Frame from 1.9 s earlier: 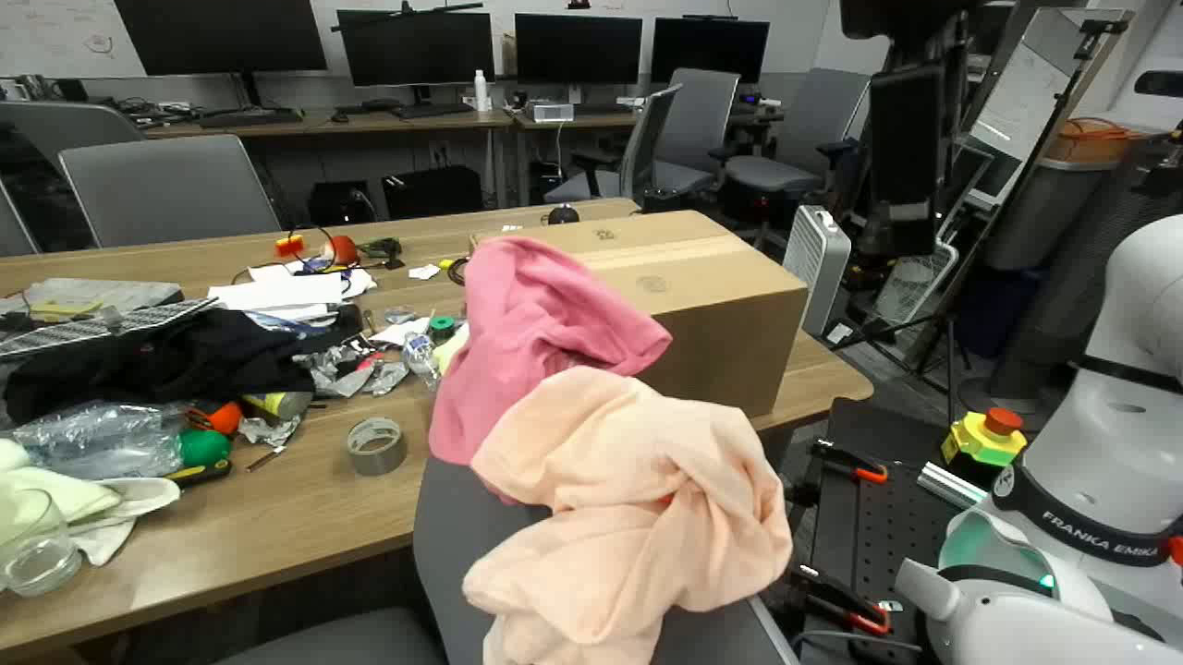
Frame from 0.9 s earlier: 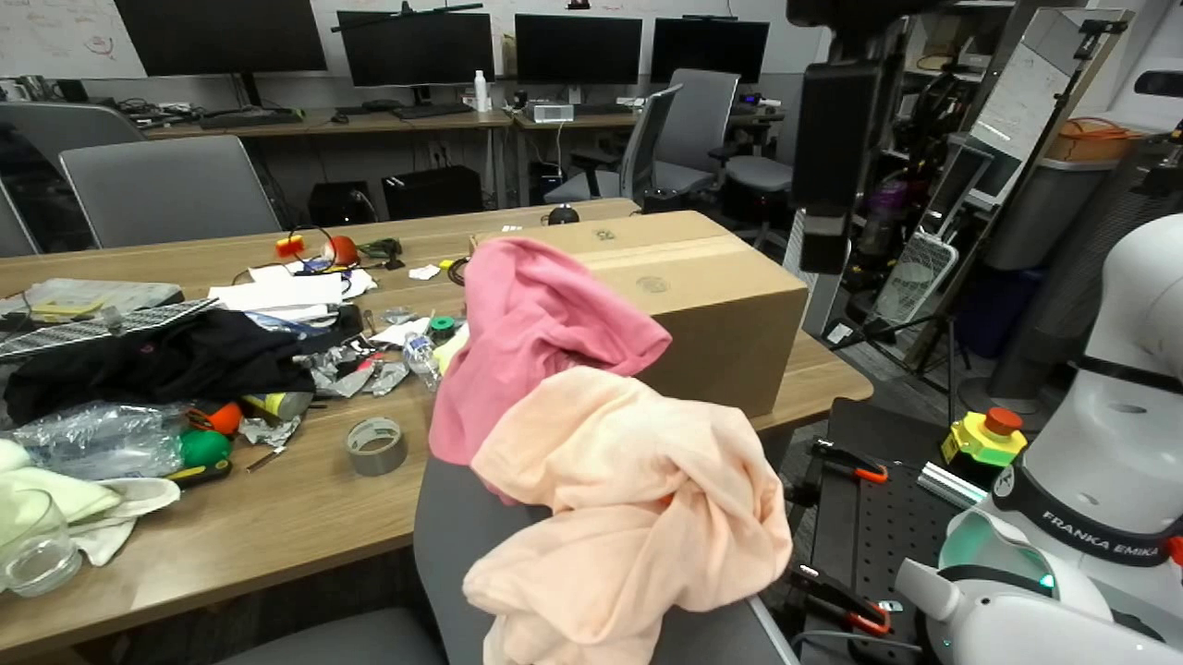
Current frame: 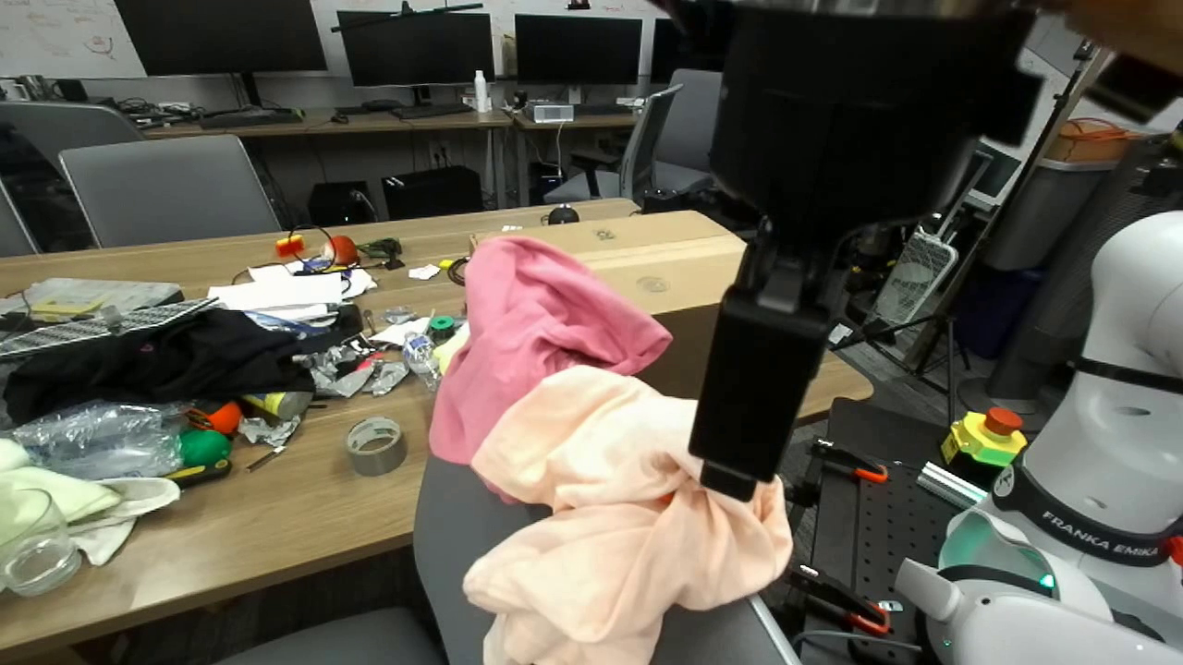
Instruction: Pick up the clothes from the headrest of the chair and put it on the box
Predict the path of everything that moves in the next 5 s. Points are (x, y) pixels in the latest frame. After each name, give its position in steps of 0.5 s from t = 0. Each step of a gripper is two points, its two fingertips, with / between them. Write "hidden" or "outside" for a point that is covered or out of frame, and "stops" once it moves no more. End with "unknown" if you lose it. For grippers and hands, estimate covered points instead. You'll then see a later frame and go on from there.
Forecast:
peach cloth: (625, 515) (625, 515) (625, 515) (623, 517) (619, 514) (611, 505) (574, 367) (569, 170) (615, 87) (656, 55) (689, 56)
gripper: (764, 360)/(725, 478) (725, 406)/(678, 529) (703, 417)/(649, 532) (687, 430)/(645, 514) (663, 456)/(652, 474) (644, 432)/(638, 441) (620, 276)/(613, 282) (649, 23)/(640, 22) outside outside outside

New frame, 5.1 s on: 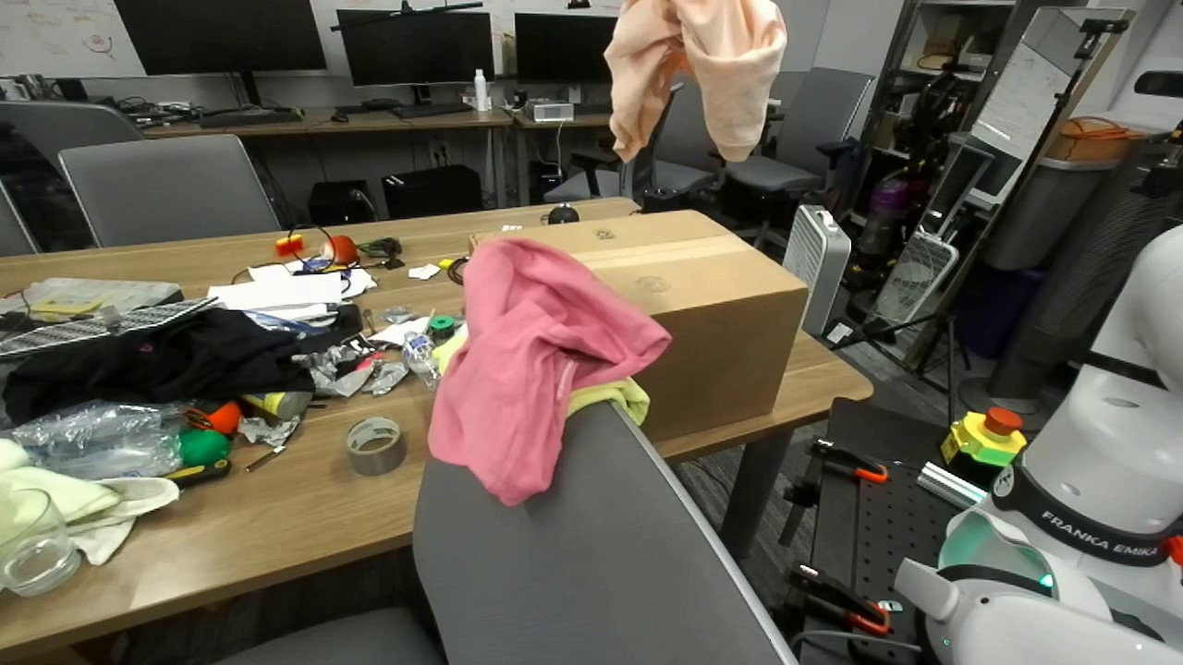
peach cloth: (697, 57) (711, 62) (700, 260) (699, 288) stops
gripper: outside outside outside outside (697, 23)/(582, 53) (581, 98)/(472, 155) (522, 171)/(424, 222) (530, 244)/(434, 293) (570, 295)/(487, 348) (578, 331)/(526, 368) (553, 324)/(539, 332)

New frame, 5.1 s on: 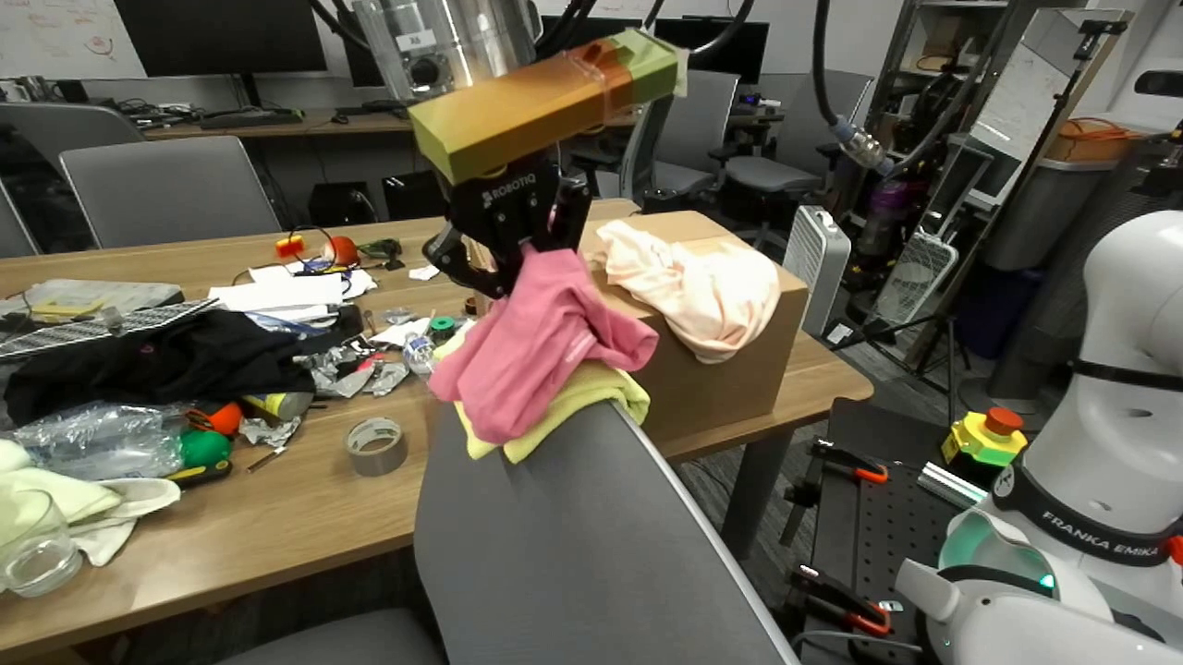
pink cloth: (536, 344) (528, 264) (544, 173) (607, 93) (658, 52) (660, 47) (642, 50) (639, 135) (628, 257) stops
gripper: (550, 311)/(538, 318) (544, 232)/(530, 237) (551, 154)/(537, 158) (625, 69)/(613, 71) (689, 56)/(678, 57) (676, 56)/(666, 56) (656, 41)/(646, 41) (670, 36)/(631, 34) (682, 48)/(606, 49) (626, 90)/(510, 105) (613, 213)/(487, 262)

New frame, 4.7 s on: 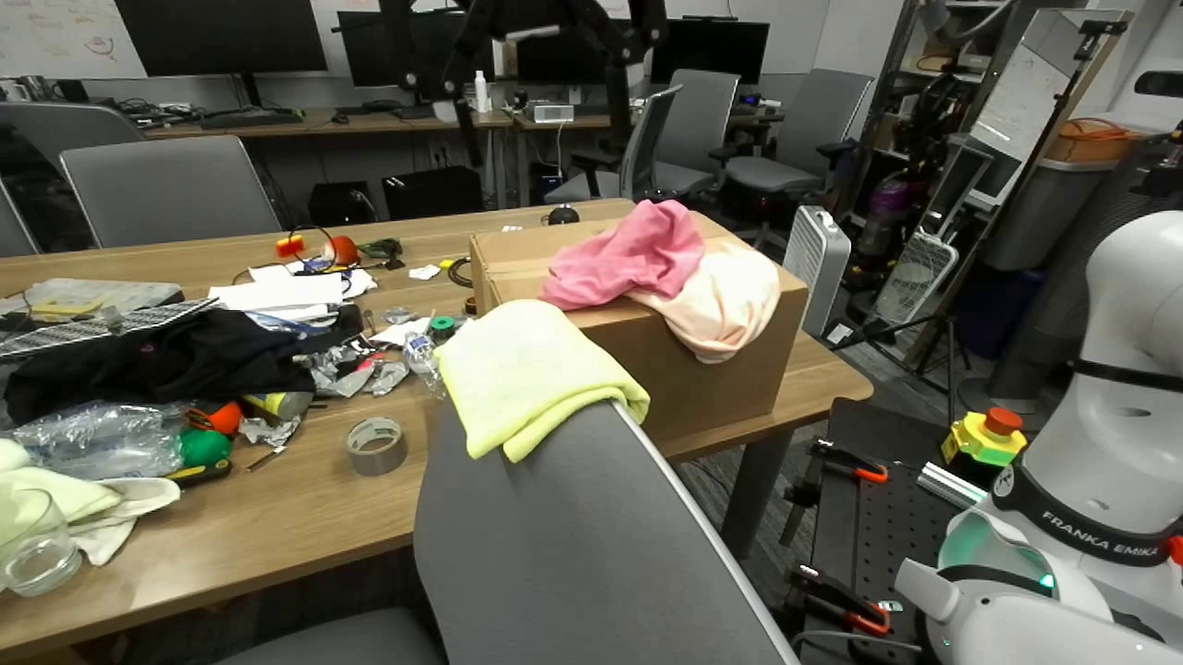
yellow cloth: (534, 379) (534, 379) (534, 379) (534, 379) (534, 379) (534, 378) (531, 364) (524, 333) (517, 302) (544, 241) (593, 158)
gripper: (617, 136)/(485, 166) (614, 270)/(503, 327) (625, 349)/(533, 412) (632, 384)/(549, 449) (621, 366)/(547, 433) (616, 364)/(545, 433) (602, 376)/(559, 417) (587, 381)/(578, 390) (580, 351)/(571, 358) (561, 166)/(550, 171) (591, 112)/(581, 115)

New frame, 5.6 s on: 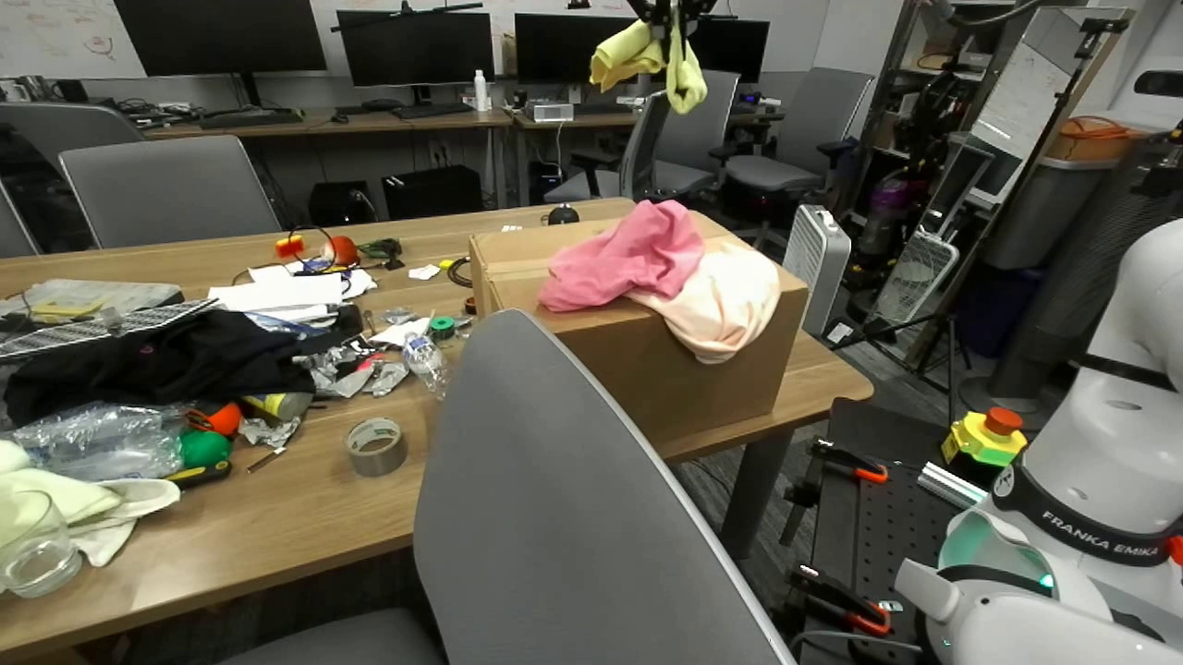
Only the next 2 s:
yellow cloth: (653, 59) (668, 107) (653, 220) stops
gripper: (680, 55)/(672, 57) (705, 49)/(684, 51) (726, 43)/(661, 49) (713, 93)/(628, 103) (765, 160)/(693, 188)

